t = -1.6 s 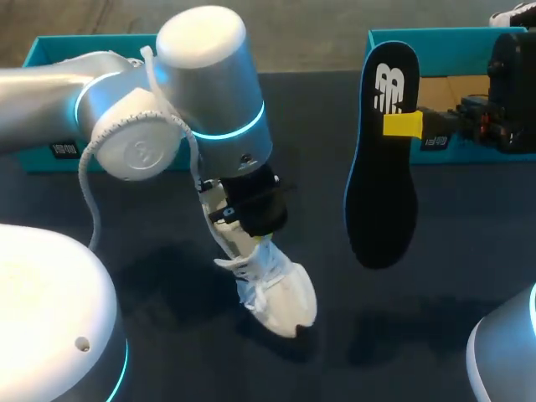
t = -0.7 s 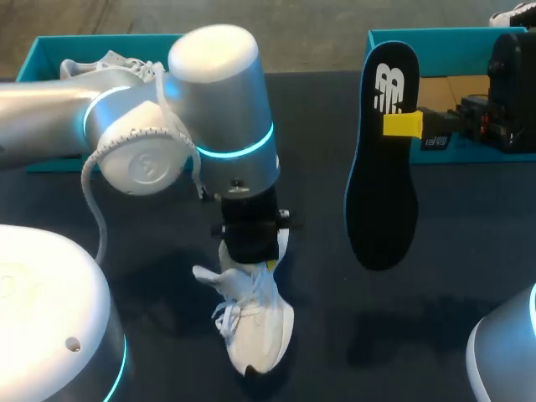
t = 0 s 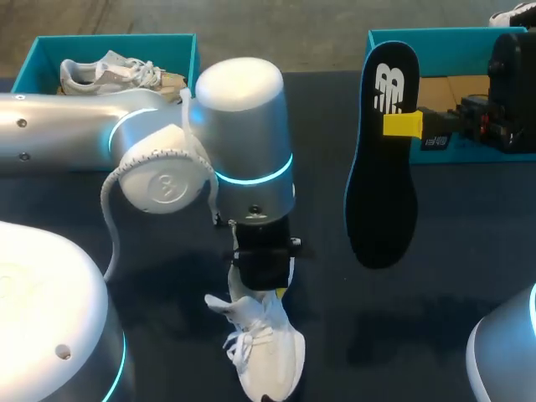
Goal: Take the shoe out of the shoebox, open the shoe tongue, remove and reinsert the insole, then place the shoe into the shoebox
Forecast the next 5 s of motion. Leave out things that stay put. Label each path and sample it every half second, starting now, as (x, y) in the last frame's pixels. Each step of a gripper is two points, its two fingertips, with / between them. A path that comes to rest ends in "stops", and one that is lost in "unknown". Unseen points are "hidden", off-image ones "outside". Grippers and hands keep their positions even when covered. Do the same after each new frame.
white sneaker: (265, 308) (270, 310) (274, 313) stops
robot's left gripper: (276, 295)/(274, 296) (279, 298)/(277, 298) (289, 298)/(287, 298) (294, 299)/(292, 299) (312, 291)/(284, 292) (324, 245)/(278, 257) (303, 206)/(261, 226) (281, 166)/(252, 195) (272, 158)/(251, 188) (259, 135)/(251, 168) (253, 128)/(253, 163)

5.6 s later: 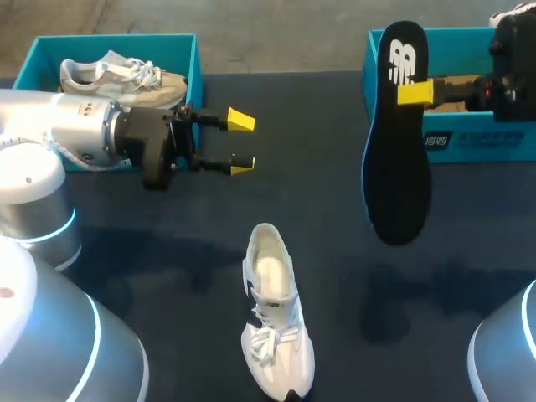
black and blue insole: (399, 137) (384, 111) (372, 107) (347, 104) (340, 102) (325, 116) (326, 114) (317, 124) stops
robot's left gripper: (253, 127)/(253, 162) (253, 127)/(253, 162) (253, 127)/(253, 162) (253, 127)/(253, 162) (260, 131)/(263, 165) (270, 122)/(272, 157) (273, 118)/(274, 154) (276, 108)/(277, 146) (297, 103)/(295, 141) (313, 110)/(312, 128) (313, 113)/(312, 125)
robot's right gripper: (397, 97)/(397, 98) (382, 72)/(382, 72) (367, 66)/(367, 66) (338, 61)/(338, 62) (330, 61)/(330, 62) (317, 77)/(317, 78) (318, 75)/(318, 76) (309, 85)/(309, 86) stops

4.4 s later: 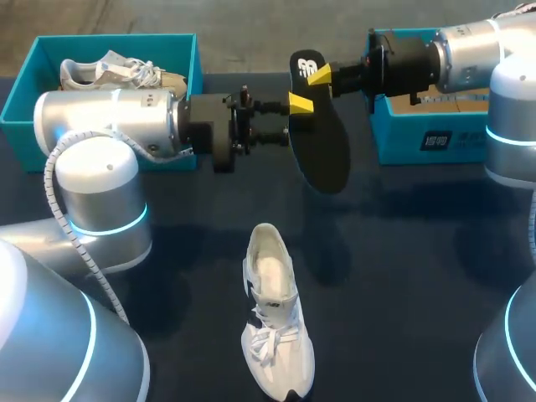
black and blue insole: (317, 122) (318, 121) (319, 119) (320, 117) (310, 124) (283, 140) (266, 144) (266, 132) (249, 118) (250, 113) (257, 121)
robot's left gripper: (312, 108)/(310, 130) (313, 112)/(312, 125) (314, 113)/(313, 122) (314, 117)/(314, 120) (307, 121)/(307, 124) (276, 135)/(276, 138) (262, 136)/(262, 139) (263, 124)/(263, 128) (244, 113)/(243, 117) (241, 110)/(241, 113) (254, 113)/(253, 113)
robot's right gripper: (308, 84)/(308, 85) (308, 84)/(308, 85) (308, 84)/(308, 85) (308, 83)/(309, 85) (311, 71)/(312, 99) (328, 75)/(327, 119) stops

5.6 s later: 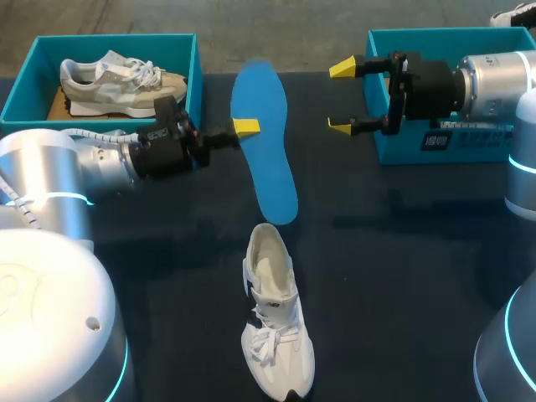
black and blue insole: (264, 139) (268, 152) (274, 155) (284, 157) stops
robot's left gripper: (258, 127)/(258, 125) (261, 134)/(261, 131) (267, 137)/(267, 134) (278, 138)/(277, 136) stops
robot's right gripper: (329, 76)/(328, 120) (329, 76)/(328, 120) (329, 76)/(328, 120) (329, 76)/(328, 120) (323, 49)/(339, 94) (304, 27)/(339, 68) (275, 37)/(328, 62) (250, 62)/(311, 67) (238, 85)/(300, 79) (241, 82)/(304, 82) (266, 76)/(326, 88)

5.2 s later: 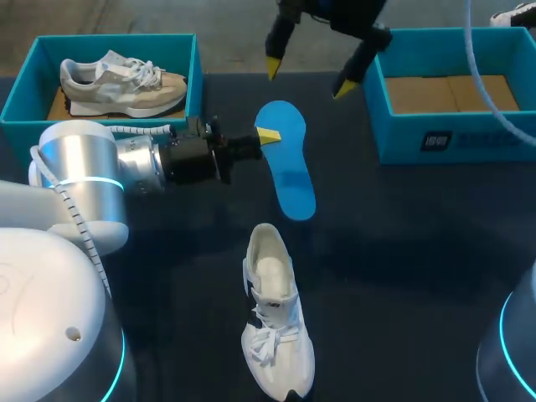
black and blue insole: (286, 159) (286, 159) (286, 159) (285, 159) (285, 159) (285, 159) (267, 111) (250, 82) (244, 67) (240, 66) (234, 79)
robot's left gripper: (279, 139)/(279, 136) (279, 139)/(279, 136) (279, 139)/(279, 136) (279, 139)/(279, 136) (279, 139)/(279, 136) (279, 138)/(279, 135) (262, 93)/(262, 92) (247, 82)/(247, 82) (240, 70)/(240, 72) (238, 71)/(238, 74) (228, 83)/(228, 86)
robot's right gripper: (273, 78)/(330, 94) (284, 81)/(333, 107) (296, 85)/(333, 118) (310, 88)/(335, 126) (315, 94)/(331, 135) (317, 96)/(328, 138) stops

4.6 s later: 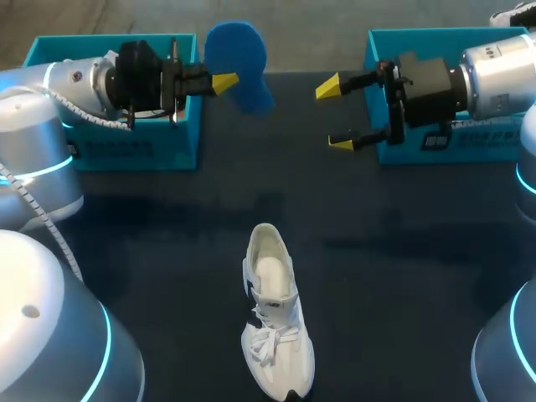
black and blue insole: (239, 66) (234, 82) (234, 92) (252, 106) (259, 112) (260, 113) (262, 115) (267, 118) (271, 117) stops
robot's left gripper: (236, 72)/(236, 75) (227, 86)/(228, 89) (230, 90)/(231, 93) (248, 106)/(248, 108) (255, 110)/(255, 113) (255, 110)/(254, 113) (256, 112)/(256, 114) (263, 116)/(262, 119) (266, 114)/(266, 117) stops
robot's right gripper: (317, 97)/(328, 138) (317, 97)/(328, 138) (317, 97)/(328, 138) (316, 97)/(328, 138) (316, 97)/(328, 138) (313, 94)/(324, 136) (290, 104)/(300, 145) (274, 112)/(283, 141) (274, 117)/(279, 134) (276, 125)/(278, 132) (276, 126)/(277, 131)

